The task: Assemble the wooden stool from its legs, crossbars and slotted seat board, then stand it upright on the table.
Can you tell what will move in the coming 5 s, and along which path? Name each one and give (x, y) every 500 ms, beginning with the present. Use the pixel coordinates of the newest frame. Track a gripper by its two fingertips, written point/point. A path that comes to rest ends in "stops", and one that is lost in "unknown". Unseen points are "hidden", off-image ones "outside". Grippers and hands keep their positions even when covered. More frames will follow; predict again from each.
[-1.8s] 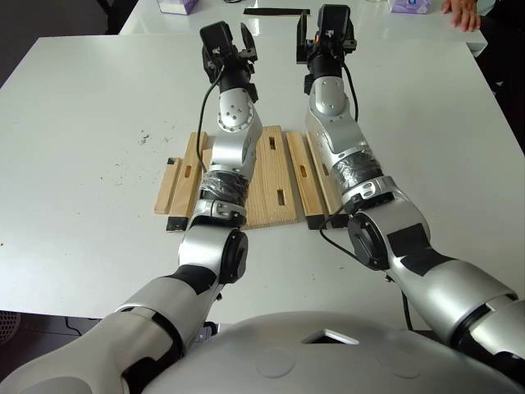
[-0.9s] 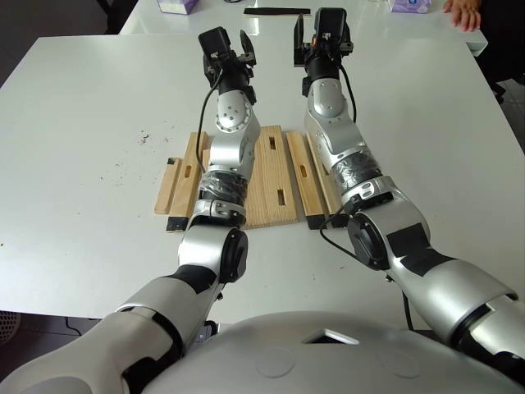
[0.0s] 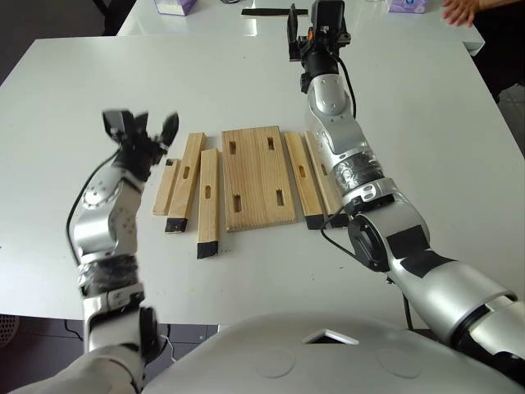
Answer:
short wooden crossbar: (167, 186) (167, 186) (167, 186) (167, 186) (168, 185) (133, 62) (190, 45) (247, 27) (269, 29) (279, 33) (288, 33)
left gripper: (148, 112)/(176, 112) (150, 141)/(175, 144) (152, 170)/(174, 175) (153, 192)/(174, 198) (157, 194)/(171, 197) (126, 85)/(140, 84) (175, 67)/(189, 72) (225, 50)/(239, 61) (244, 52)/(257, 65) (251, 58)/(264, 71) (253, 102)/(264, 116)
right gripper: (293, 3)/(335, 3) (301, 7)/(343, 8) (309, 10)/(351, 13) (317, 12)/(358, 16) (324, 5)/(367, 11) (312, 0)/(356, 0) (310, 0)/(340, 0) (308, 0)/(325, 0) (296, 0)/(307, 0) (295, 0)/(304, 0) (302, 0)/(309, 0)

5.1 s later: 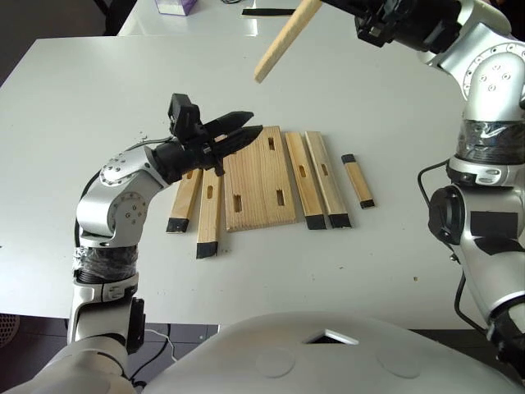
short wooden crossbar: (290, 33) (322, 90) (322, 125) (331, 152) (336, 149) (336, 155) (338, 155) (339, 158) (341, 155) stops
left gripper: (253, 113)/(263, 126) (151, 79)/(162, 73) (122, 82)/(126, 75) (132, 90)/(143, 80) (139, 94)/(150, 85) (140, 97)/(152, 89) (145, 102)/(156, 94) (147, 103)/(157, 95) (133, 96)/(142, 86) (128, 91)/(136, 80) (133, 90)/(141, 79)
right gripper: (304, 0)/(311, 0) (306, 78)/(310, 61) (306, 121)/(308, 103) (317, 151)/(315, 135) (322, 149)/(320, 134) (322, 157)/(320, 142) (324, 154)/(322, 139) (321, 166)/(320, 151) (315, 160)/(318, 140) (308, 118)/(318, 95) (304, 99)/(317, 78)

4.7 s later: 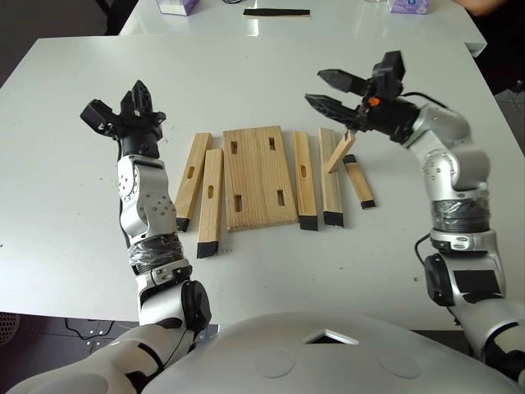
short wooden crossbar: (341, 151) (341, 151) (341, 151) (341, 151) (341, 151) (320, 154) (304, 164) (299, 172) (301, 173) (299, 175) (296, 178)
left gripper: (130, 90)/(139, 80) (135, 89)/(143, 79) (134, 101)/(143, 91) (127, 131)/(135, 121) (123, 138)/(132, 127) (127, 132)/(137, 122) (128, 130)/(138, 119) (130, 131)/(140, 121) (132, 135)/(141, 124) (132, 140)/(141, 129) (132, 145)/(141, 134)
right gripper: (304, 96)/(317, 73) (303, 101)/(316, 81) (306, 133)/(319, 115) (316, 207)/(327, 187) (316, 195)/(340, 181) (318, 195)/(344, 184) (324, 193)/(347, 185) (325, 184)/(343, 183) (328, 193)/(346, 189) (330, 193)/(348, 187) (332, 189)/(350, 179)

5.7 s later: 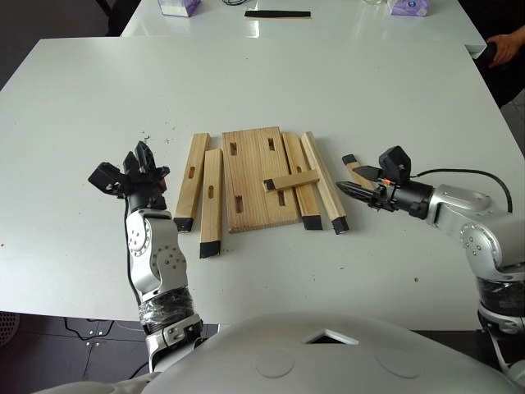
short wooden crossbar: (291, 181) (291, 181) (291, 181) (293, 176) (293, 171) (289, 175) (289, 175) (311, 162) (357, 167) (365, 171) (363, 172)
right gripper: (336, 183)/(353, 169) (337, 190)/(353, 175) (337, 195)/(352, 179) (337, 198)/(352, 181) (339, 193)/(354, 176) (335, 191)/(349, 174) (329, 200)/(342, 180) (333, 203)/(346, 182) (342, 198)/(354, 178) (337, 199)/(349, 182) (328, 203)/(342, 187)

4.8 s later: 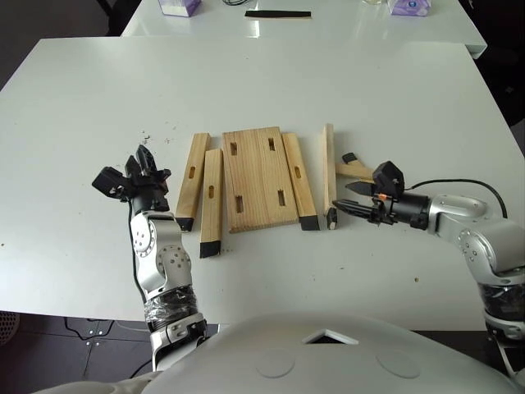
short wooden crossbar: (363, 172) (363, 172) (365, 165) (369, 121) (373, 55) hidden hidden (299, 3) (304, 11) (303, 11) (301, 13)
pale slotted wooden leg: (330, 176) (330, 176) (335, 174) (340, 133) (342, 67) (321, 14) (293, 15) (279, 34) (276, 49) (274, 48) (271, 50)
left gripper: (132, 154)/(141, 144) (133, 152)/(142, 142) (133, 151)/(142, 140) (138, 130)/(145, 120) (146, 94)/(151, 86) (148, 17)/(165, 16) (213, 0)/(232, 0) (239, 0)/(256, 0) (245, 2)/(261, 0) (253, 8)/(267, 0) (253, 10)/(265, 1)
right gripper: (332, 202)/(345, 185) (322, 204)/(338, 190) (331, 201)/(348, 190) (340, 166)/(360, 157) (341, 111)/(365, 106) (322, 53)/(349, 36) (307, 59)/(330, 40) (304, 80)/(324, 62) (304, 93)/(322, 76) stops

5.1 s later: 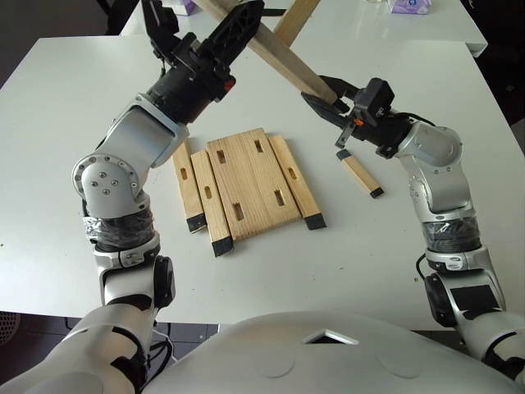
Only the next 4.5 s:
short wooden crossbar: (300, 13) (246, 11) (231, 85) (246, 149) (248, 164) (253, 173) (260, 181) stops
pale slotted wooden leg: (271, 50) (217, 44) (187, 104) (189, 158) (192, 172) (199, 179) (206, 182) stops
slotted wooden seat board: (253, 184) (253, 184) (253, 184) (253, 184) (252, 184) (253, 182) (258, 177) stops
left gripper: (253, 11)/(264, 1) (204, 16)/(212, 6) (186, 82)/(194, 93) (197, 137)/(205, 163) (201, 152)/(208, 177) (210, 162)/(216, 186) (220, 170)/(224, 196) (215, 171)/(220, 202) (168, 149)/(186, 171) (161, 165)/(191, 178)
right gripper: (301, 93)/(319, 76) (322, 90)/(343, 66) (357, 83)/(382, 63) (370, 85)/(396, 67) (370, 87)/(395, 70) (366, 87)/(390, 70) (356, 91)/(379, 74) (353, 96)/(377, 81) (362, 96)/(387, 83) (365, 105)/(389, 93)

